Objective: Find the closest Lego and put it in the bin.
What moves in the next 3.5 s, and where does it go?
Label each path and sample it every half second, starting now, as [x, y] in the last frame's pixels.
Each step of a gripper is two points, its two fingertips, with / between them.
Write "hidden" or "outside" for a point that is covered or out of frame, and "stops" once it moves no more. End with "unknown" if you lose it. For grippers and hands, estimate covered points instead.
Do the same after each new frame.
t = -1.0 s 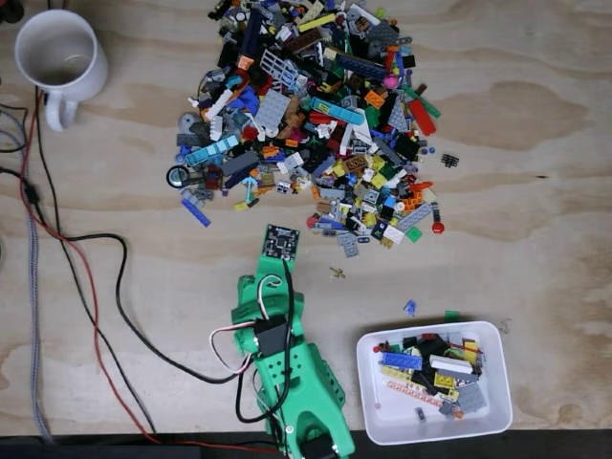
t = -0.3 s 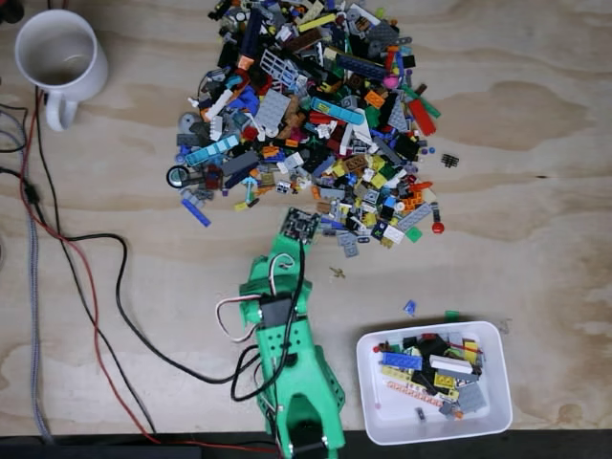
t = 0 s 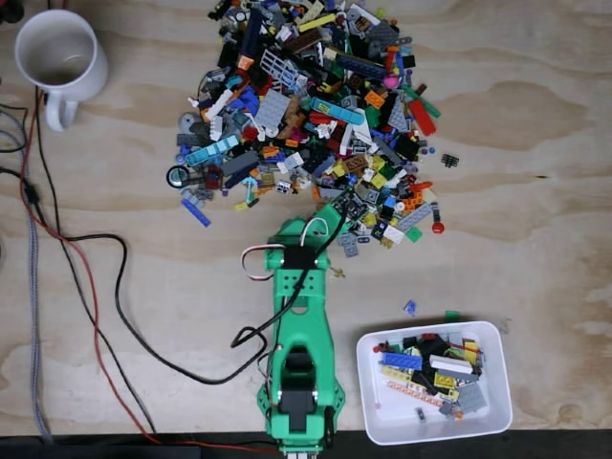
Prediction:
gripper: [309, 246]/[295, 253] [332, 243]/[316, 246] [330, 233]/[322, 235] [330, 230]/[321, 233] [389, 280]/[379, 281] [422, 360]/[408, 357] [406, 295]/[384, 300] [295, 257]/[285, 274]

